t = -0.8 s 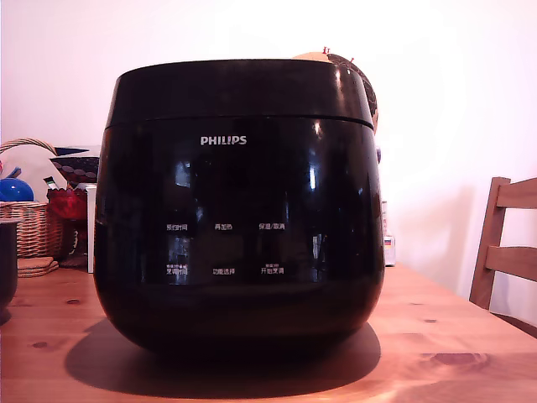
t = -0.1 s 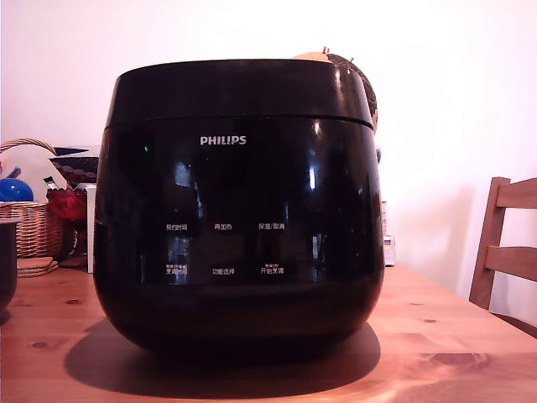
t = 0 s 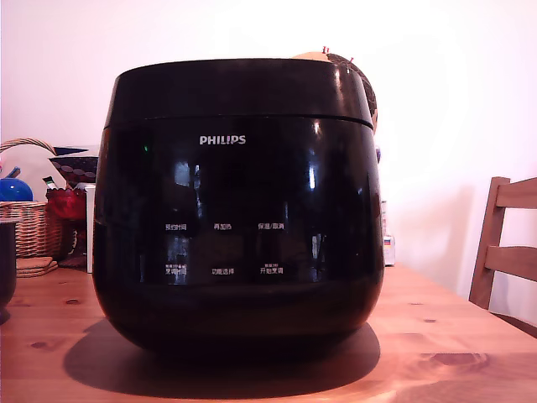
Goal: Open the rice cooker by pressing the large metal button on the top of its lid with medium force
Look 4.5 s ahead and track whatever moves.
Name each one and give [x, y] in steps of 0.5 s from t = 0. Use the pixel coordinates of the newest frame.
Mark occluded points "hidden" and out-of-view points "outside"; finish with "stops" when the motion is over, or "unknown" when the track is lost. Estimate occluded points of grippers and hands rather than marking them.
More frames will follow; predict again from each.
black rice cooker lid: [239, 92] [239, 92] [239, 92] [239, 92] [239, 92] [239, 92] [239, 92] [239, 92] [240, 59] [245, 50]

